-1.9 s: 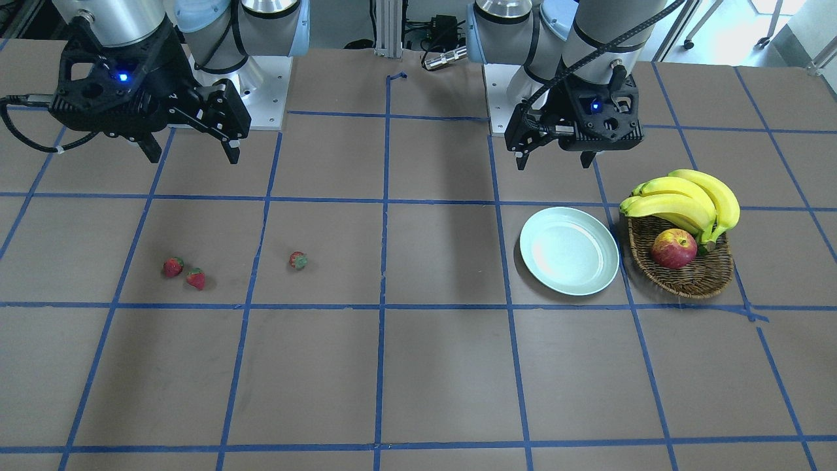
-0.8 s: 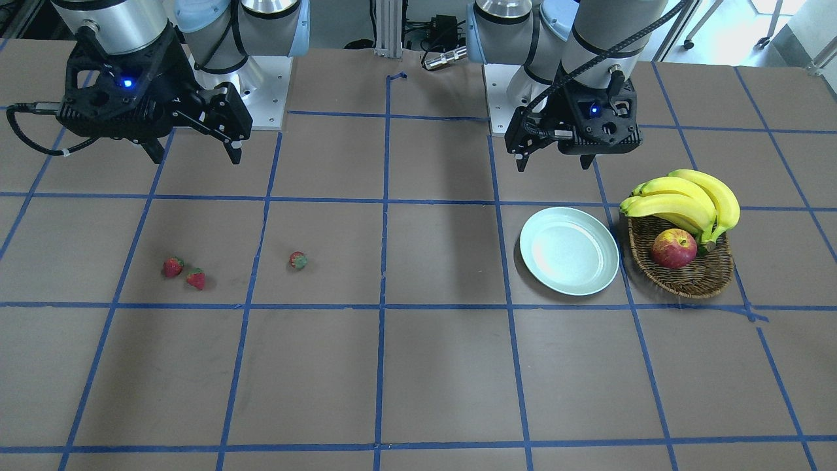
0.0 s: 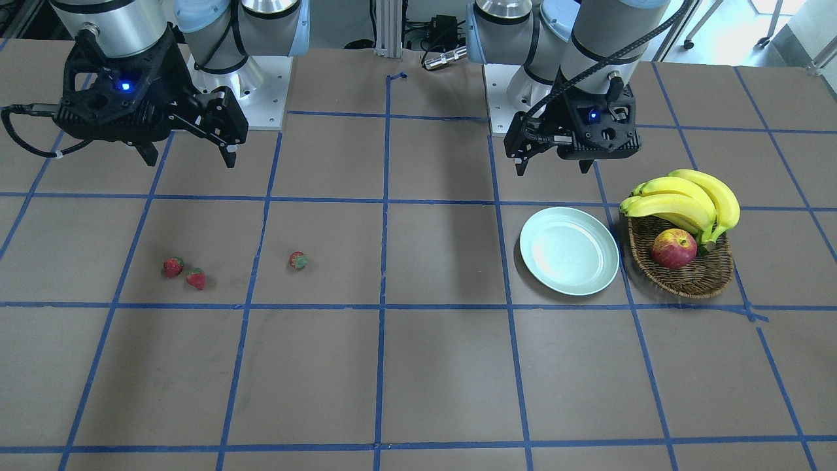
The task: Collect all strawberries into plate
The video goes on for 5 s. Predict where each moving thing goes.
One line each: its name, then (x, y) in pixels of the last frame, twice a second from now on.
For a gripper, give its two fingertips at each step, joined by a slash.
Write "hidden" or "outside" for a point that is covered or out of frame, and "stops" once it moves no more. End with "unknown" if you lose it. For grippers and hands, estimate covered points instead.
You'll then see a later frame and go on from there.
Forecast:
robot's right gripper: (230, 162)/(158, 161) (231, 175)/(160, 173) (233, 186)/(162, 185) (235, 197)/(164, 196) (233, 200)/(161, 199) (233, 198)/(161, 197) (234, 198)/(162, 197) (235, 198)/(163, 198) (256, 233)/(193, 233) (299, 273)/(248, 275) (314, 270)/(267, 273)

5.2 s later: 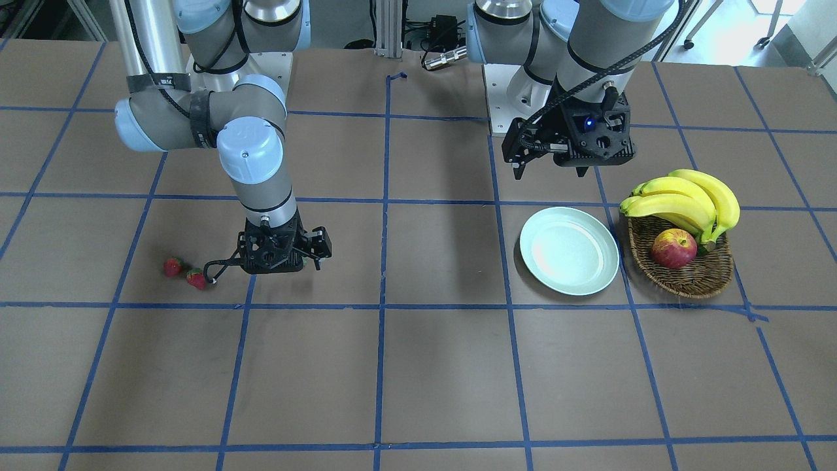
red strawberry with green top: hidden hidden hidden (324, 260) hidden hidden (433, 276) stops
robot's right gripper: (317, 266)/(270, 269) (319, 259)/(277, 262) (310, 261)/(289, 262) (318, 264)/(302, 265) (403, 247)/(387, 245) (425, 243)/(410, 240) (434, 244)/(397, 235) (409, 253)/(364, 245) (265, 269)/(212, 263) (223, 267)/(168, 269) (220, 268)/(166, 274)

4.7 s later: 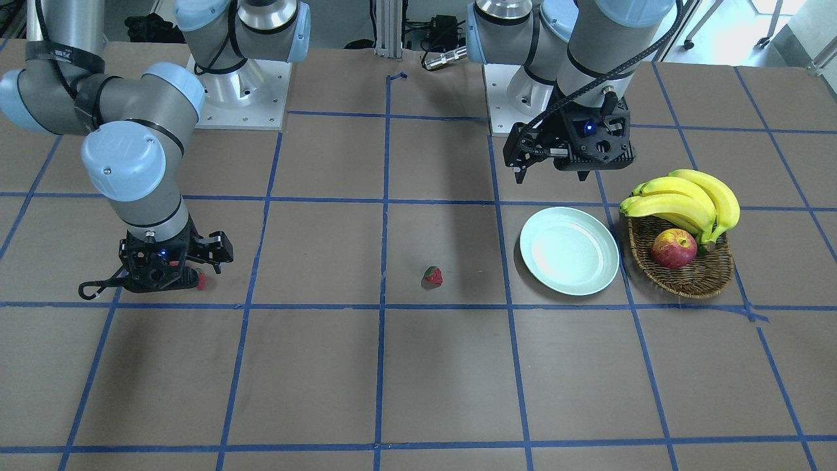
red strawberry: (196, 279) hidden hidden hidden hidden (196, 279) hidden hidden hidden hidden (411, 235)
robot's right gripper: (217, 269)/(162, 274) (224, 268)/(172, 274) (228, 281)/(176, 288) (224, 286)/(176, 293) (219, 283)/(175, 287) (217, 280)/(187, 284) (211, 278)/(195, 280) (301, 254)/(286, 253) (389, 242)/(375, 239) (417, 239)/(403, 236) (421, 248)/(394, 241)

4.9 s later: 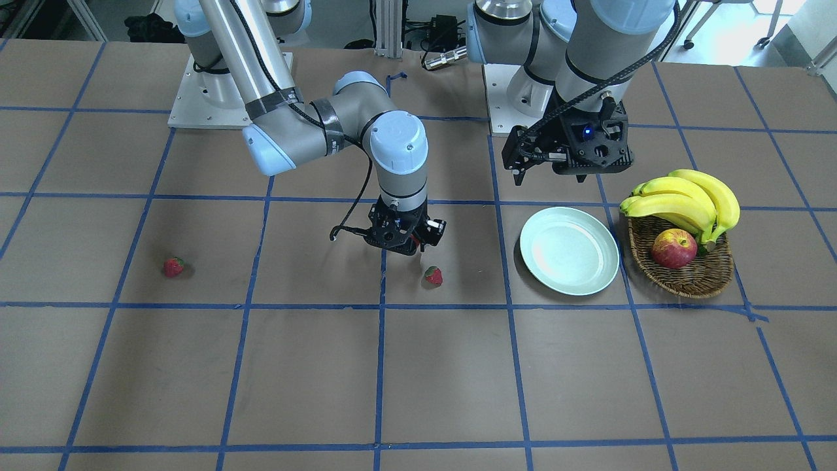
red strawberry: (173, 267) (173, 267) (173, 267) (173, 267) (173, 267) (173, 267) (173, 267) (201, 261) (289, 254) (382, 257) (399, 262)
robot's right gripper: (420, 246)/(400, 240) (405, 260)/(361, 250) (260, 267)/(209, 258) (194, 263)/(148, 252) (198, 272)/(154, 260) (196, 278)/(159, 269) (188, 273)/(171, 270) (192, 267)/(176, 265) (308, 257)/(292, 254) (402, 264)/(387, 260) (417, 268)/(403, 264)

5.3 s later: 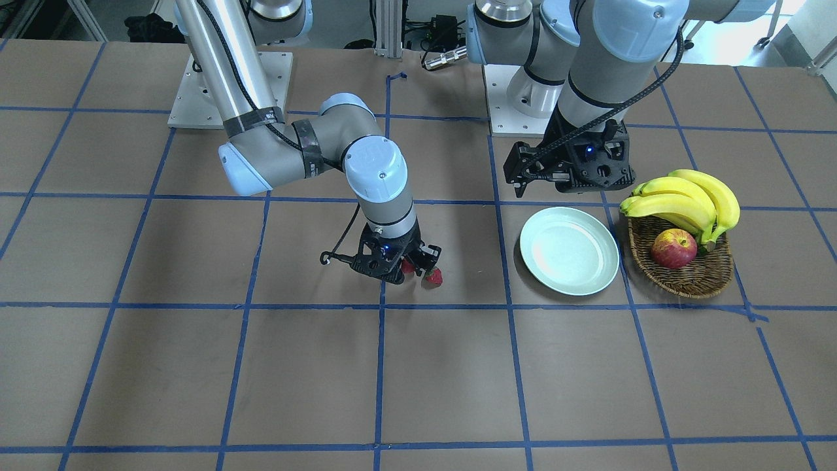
red strawberry with green top: (433, 276) (433, 276) (433, 276) (433, 276) (433, 276) (433, 276) (447, 274) (495, 265) (542, 257) (577, 252) (585, 253)
robot's left gripper: (575, 189)/(520, 193) (572, 194)/(517, 198) (530, 229)/(480, 232) (488, 256)/(444, 264) (461, 265)/(421, 277) (453, 267)/(416, 279) (438, 271)/(422, 277) (459, 274)/(445, 280) (539, 260)/(523, 264) (585, 241)/(571, 244) (596, 237)/(580, 241)
robot's right gripper: (419, 270)/(400, 264) (402, 279)/(355, 269) (253, 274)/(194, 268) (211, 207)/(139, 204) (224, 176)/(150, 176) (226, 182)/(154, 183) stops

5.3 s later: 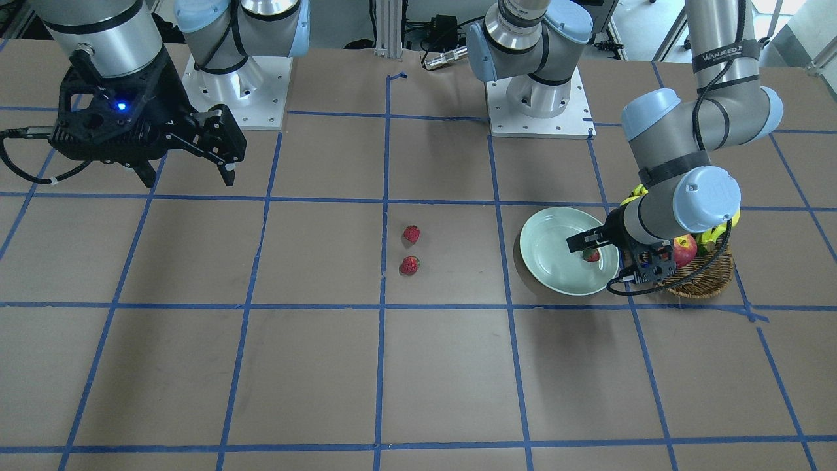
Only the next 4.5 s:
red strawberry: (409, 266) (409, 266) (409, 266) (409, 266) (409, 266) hidden hidden hidden (562, 264) (562, 264)
robot's left gripper: (607, 238)/(572, 247) (542, 251)/(498, 258) (458, 263)/(413, 261) (433, 271)/(390, 267) (415, 271)/(398, 269) (435, 273)/(419, 273) (544, 264)/(527, 265) (580, 250)/(565, 252) (596, 247)/(560, 253) (544, 243)/(500, 247)

